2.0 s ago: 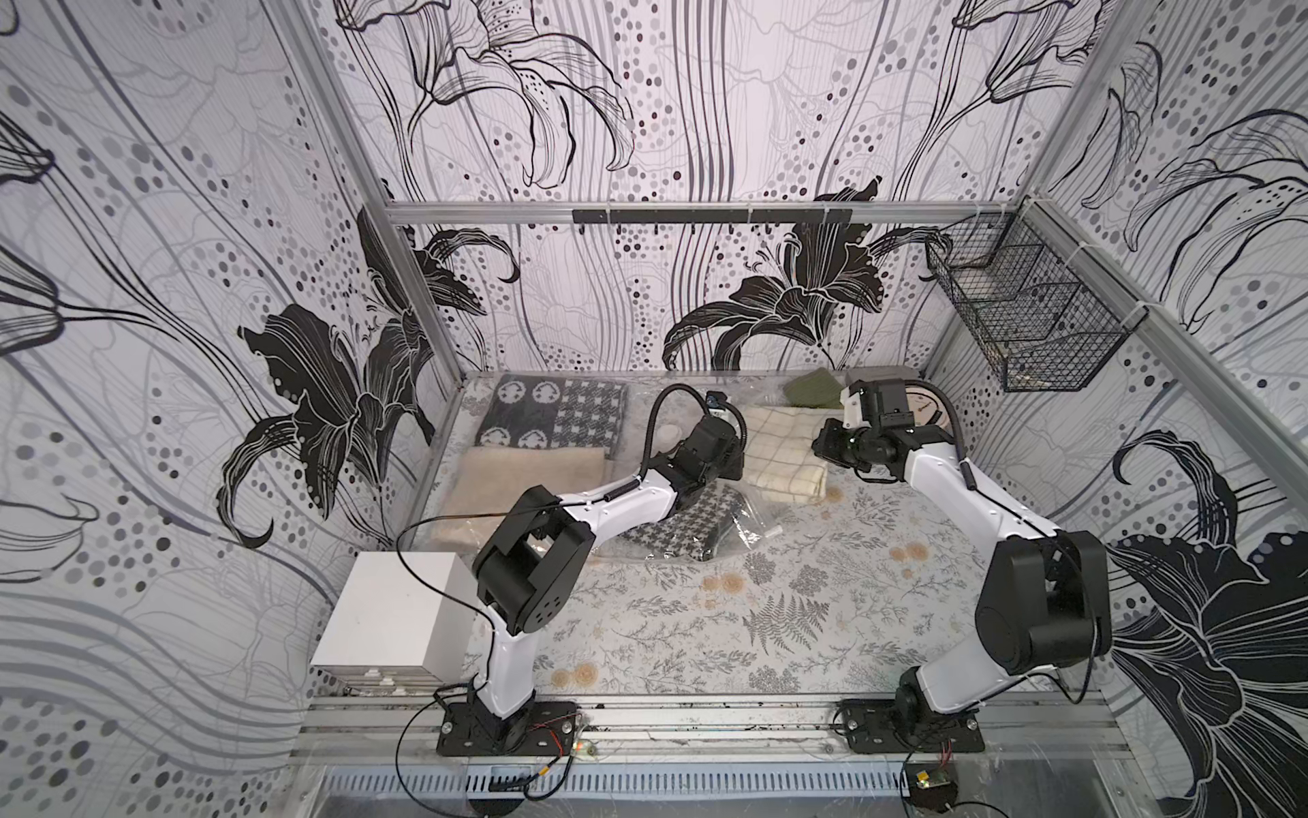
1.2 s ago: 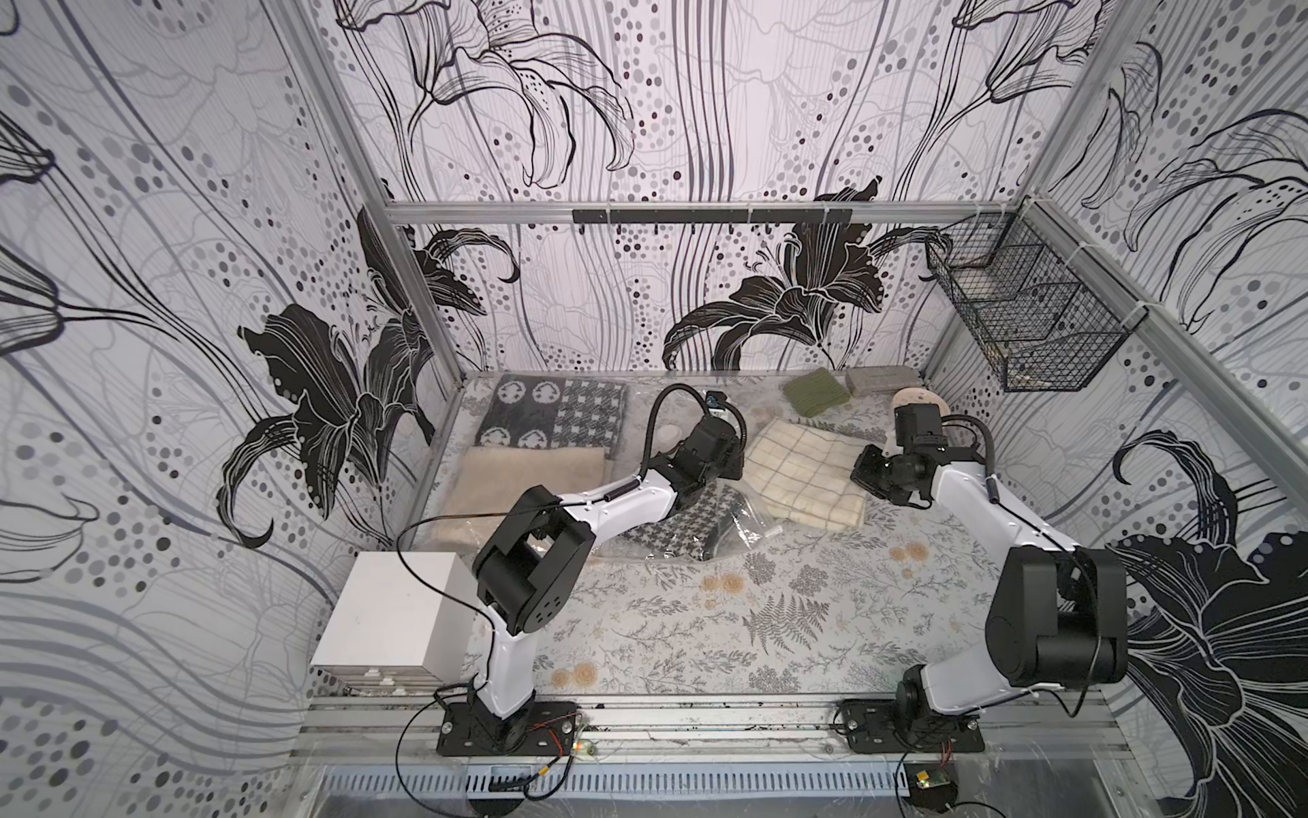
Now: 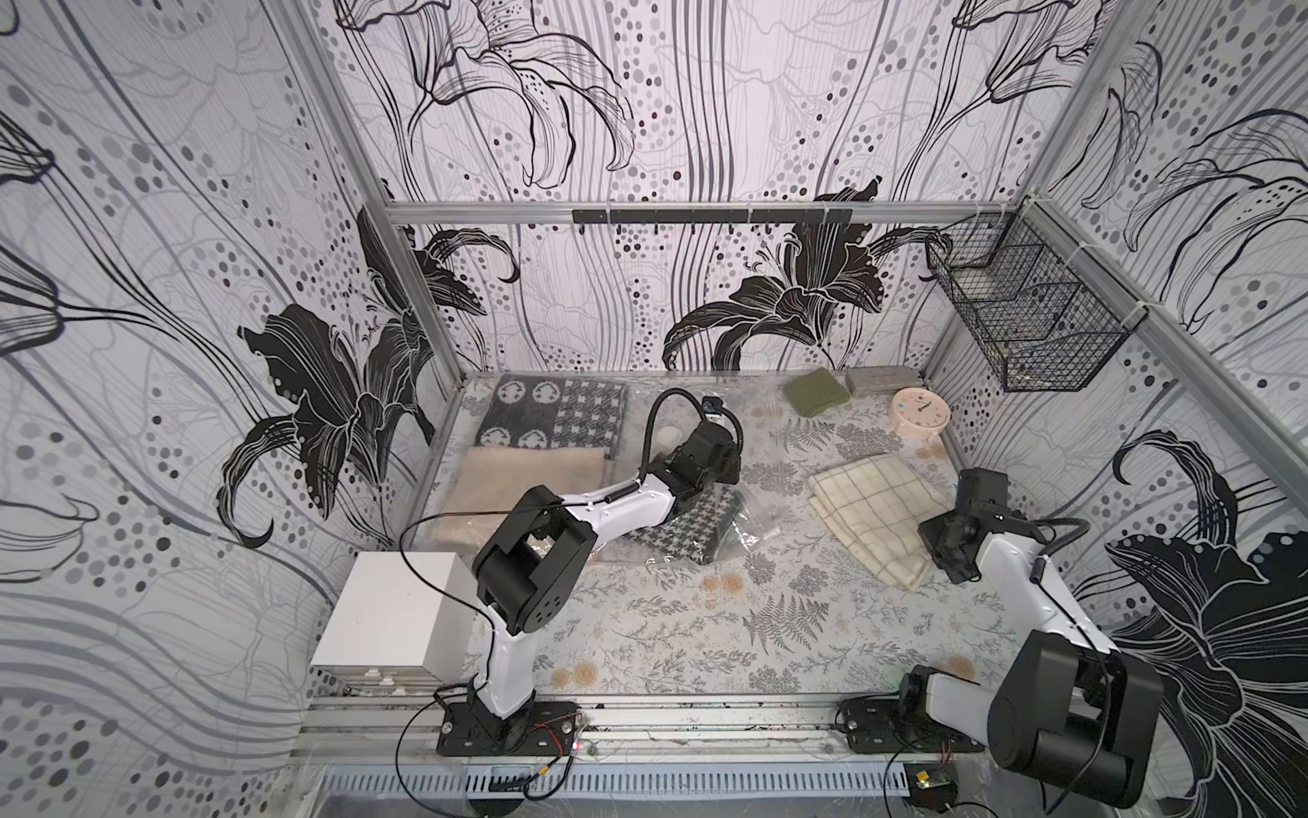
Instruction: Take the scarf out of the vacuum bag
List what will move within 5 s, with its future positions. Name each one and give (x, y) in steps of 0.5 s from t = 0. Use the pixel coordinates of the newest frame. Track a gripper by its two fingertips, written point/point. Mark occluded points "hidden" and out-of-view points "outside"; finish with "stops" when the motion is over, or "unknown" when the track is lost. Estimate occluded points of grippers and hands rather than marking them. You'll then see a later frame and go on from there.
cream plaid scarf: (879, 515) (886, 525) (887, 526) (891, 528) (900, 531) (903, 528) stops
right gripper: (920, 528)/(922, 534) (910, 535)/(916, 545) (891, 540)/(916, 570) (862, 537)/(888, 562) (827, 526)/(842, 538) (823, 514)/(830, 524) (823, 490)/(831, 500) (849, 502)/(863, 513) (863, 516)/(876, 526) (862, 516)/(872, 525) (871, 514)/(884, 525)

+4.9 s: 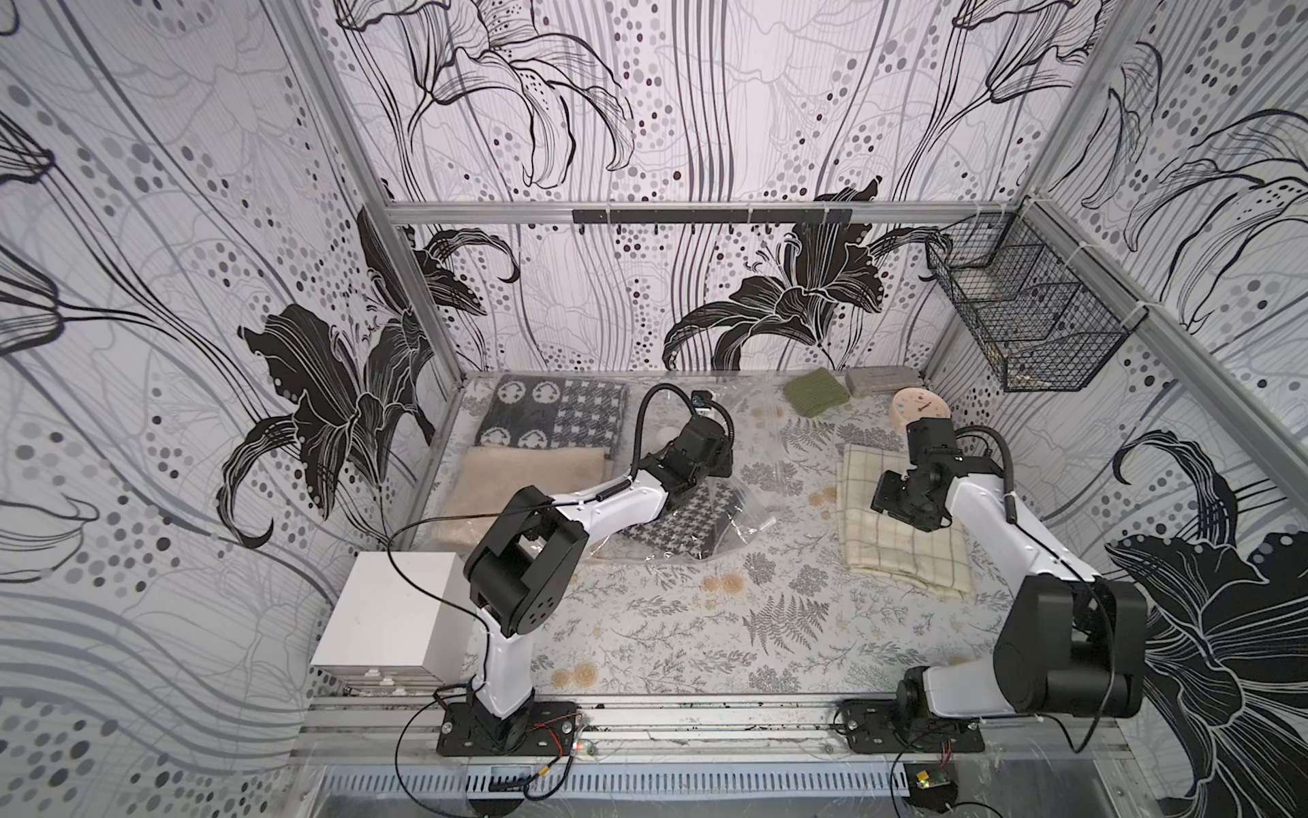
right gripper: (873, 505)/(887, 515) (862, 550)/(875, 564) (871, 546)/(883, 562) (881, 542)/(895, 558) (878, 520)/(894, 538) (839, 484)/(856, 501) (773, 466)/(789, 480) (746, 474)/(762, 489) (736, 479)/(754, 497) stops

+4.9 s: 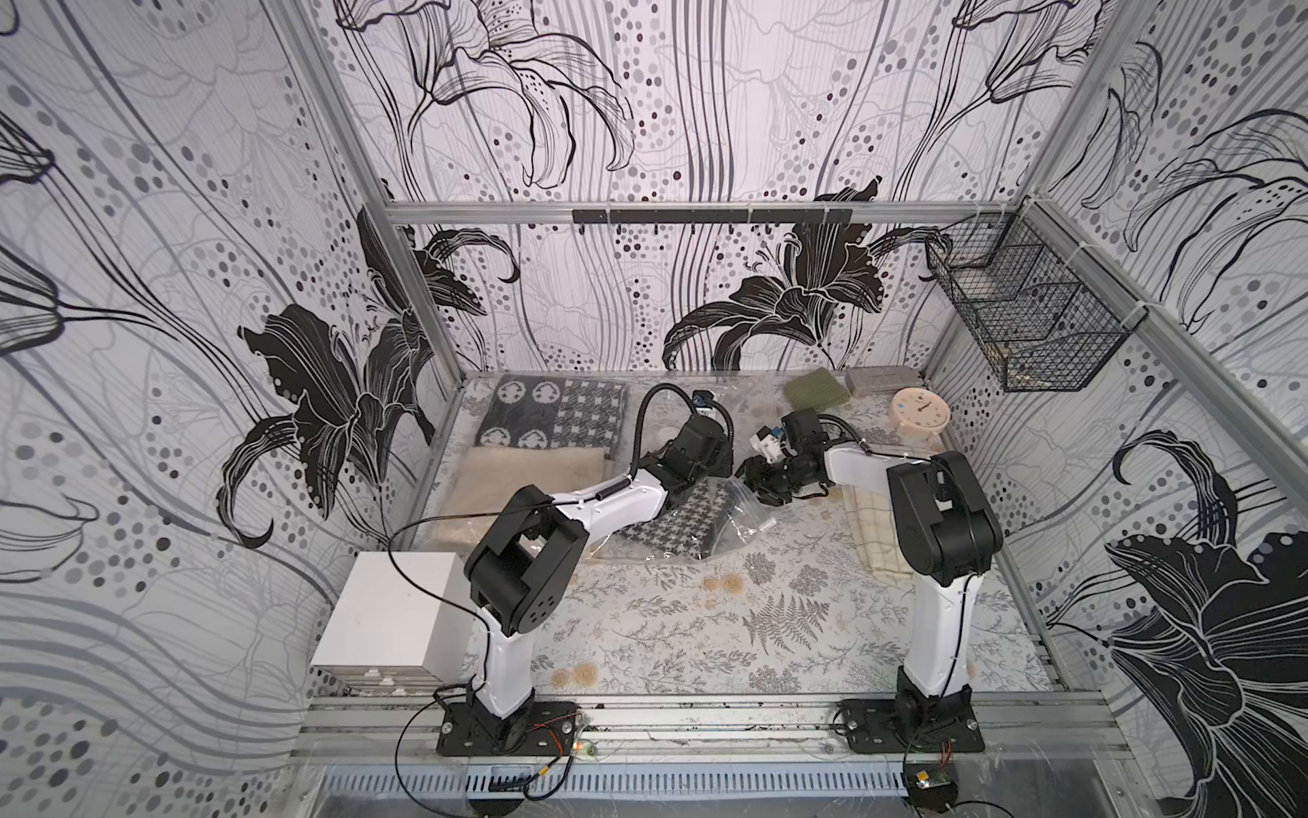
black and white houndstooth scarf: (683, 515) (683, 515) (683, 515) (680, 513) (677, 512) (678, 511) (701, 505) (710, 503) (713, 502) (721, 499) (750, 481)
right gripper: (732, 474)/(748, 495) (734, 474)/(748, 495) (734, 474)/(750, 495) (728, 471)/(743, 488) (724, 472)/(737, 487) (727, 474)/(734, 483) (744, 476)/(748, 484) (748, 477)/(753, 485) (751, 479)/(756, 487) (758, 481)/(762, 489) (791, 481)/(795, 489)

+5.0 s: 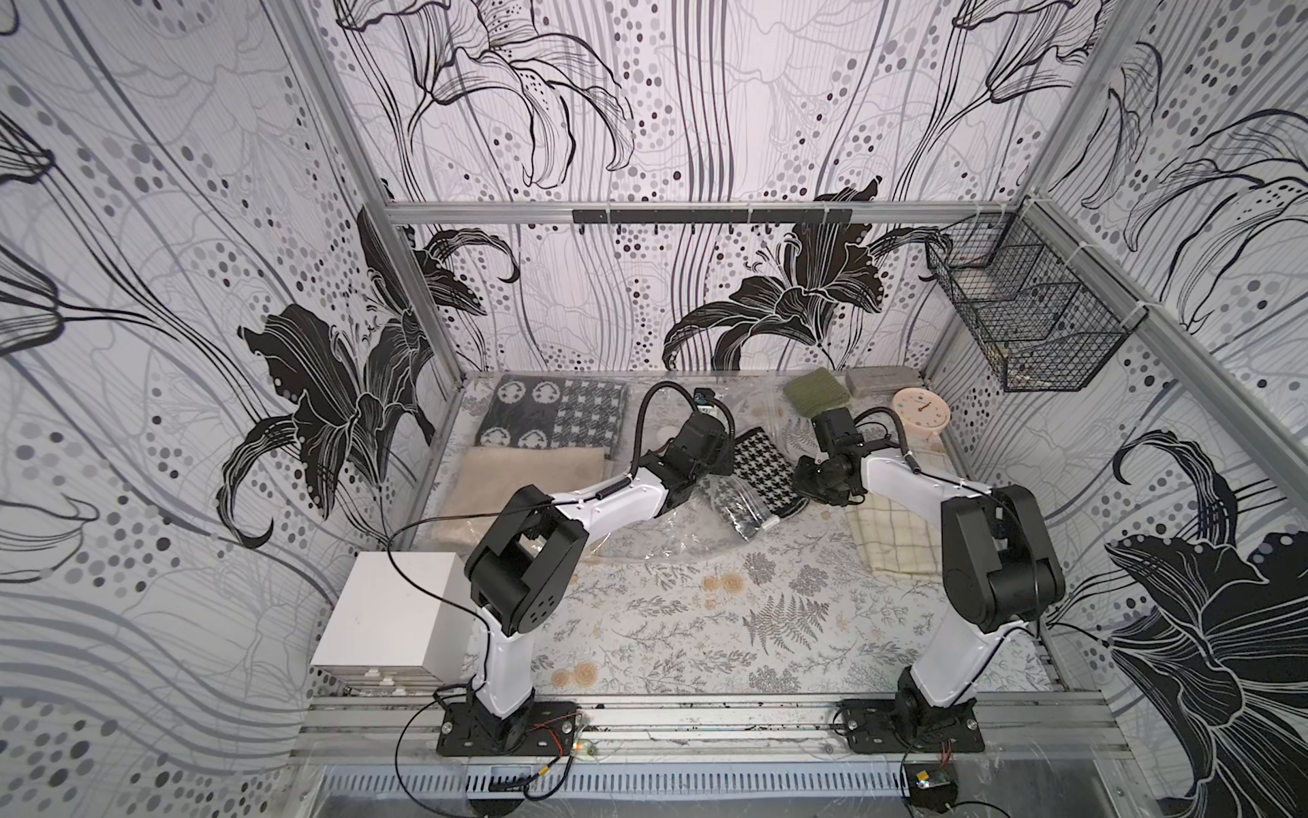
black and white houndstooth scarf: (750, 481) (758, 487) (760, 487) (752, 484) (759, 481) (792, 476) (816, 479) (829, 489) (835, 504) (819, 511) (785, 528)
left gripper: (723, 472)/(730, 472) (723, 474)/(730, 474) (723, 474)/(730, 474) (723, 474)/(730, 474) (723, 474)/(730, 474) (721, 471)/(727, 471) (711, 456)/(718, 456) (703, 443)/(709, 443) (695, 423)/(701, 423) stops
right gripper: (791, 481)/(795, 489) (791, 485)/(799, 497) (783, 471)/(799, 491) (780, 469)/(789, 482) (794, 472)/(798, 480) (828, 469)/(832, 478) (845, 475)/(849, 483) (853, 485)/(857, 493) (856, 498)/(860, 507) (843, 507)/(847, 516) (818, 519)/(822, 527)

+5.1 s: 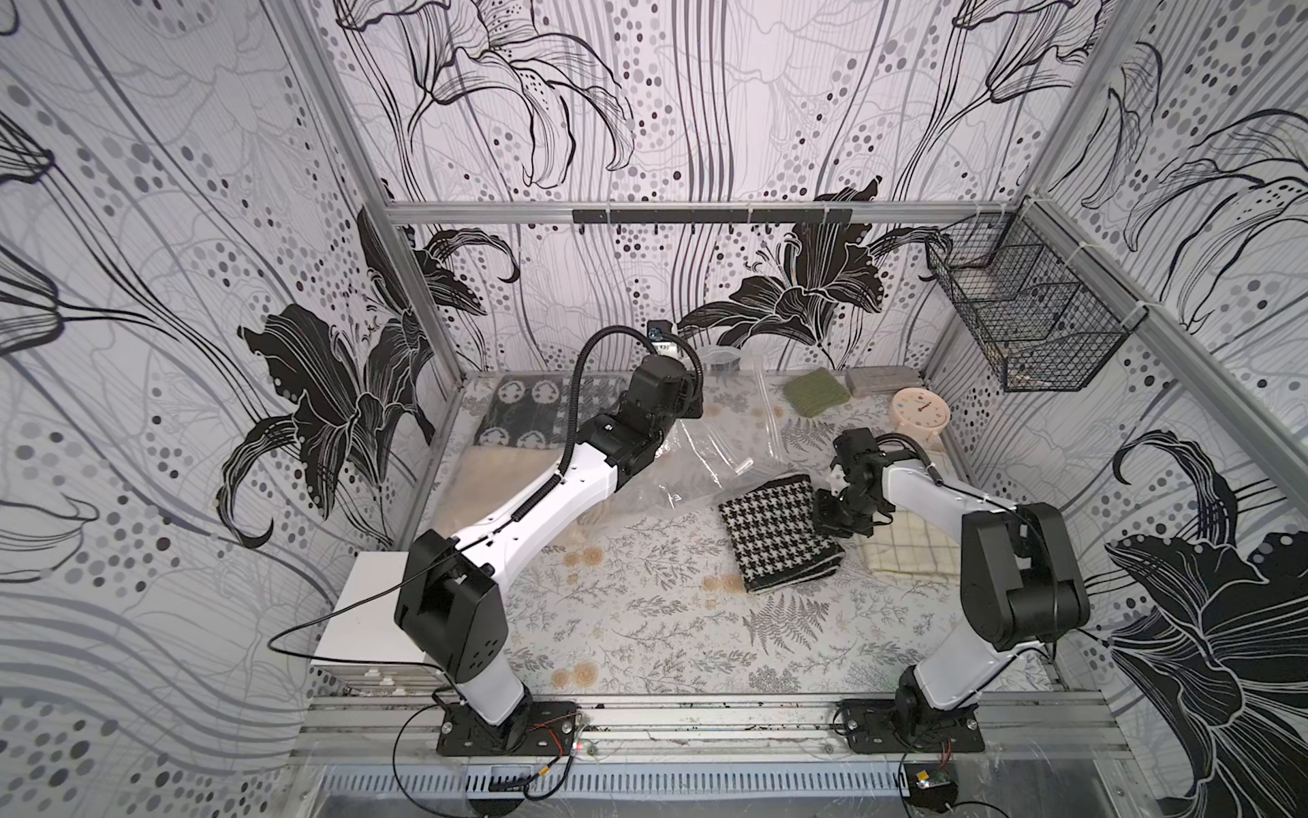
black and white houndstooth scarf: (779, 532) (802, 543) (805, 544) (807, 548) (817, 564) stops
left gripper: (691, 415)/(697, 415) (691, 415)/(697, 415) (691, 416)/(698, 416) (693, 417)/(699, 417) (696, 418)/(702, 418) (701, 421)/(707, 421) (709, 431)/(715, 431) (719, 439)/(725, 439) (724, 445)/(730, 445) stops
right gripper: (813, 521)/(817, 530) (833, 522)/(843, 533) (820, 512)/(834, 525) (793, 516)/(802, 526) (802, 527)/(808, 535) (804, 532)/(813, 541) (795, 506)/(808, 517) (769, 460)/(784, 474) (748, 452)/(764, 466) stops

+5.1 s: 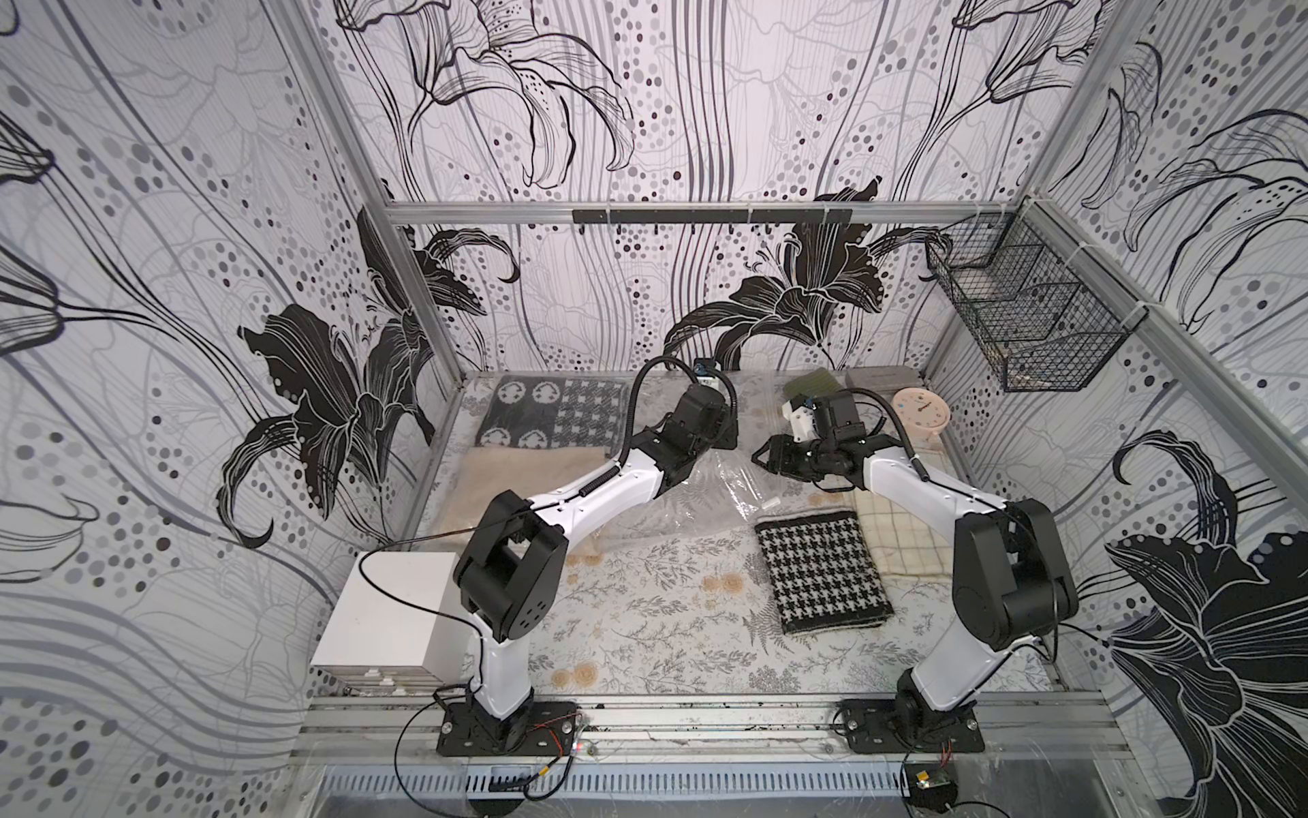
right gripper: (752, 456)/(768, 470) (764, 441)/(782, 457) (767, 436)/(786, 452) (764, 439)/(782, 454) (755, 438)/(773, 452) (735, 434)/(750, 448) (708, 431)/(718, 446) (674, 431)/(685, 446) (654, 431)/(665, 446) (636, 429)/(646, 445) (617, 427)/(627, 444)

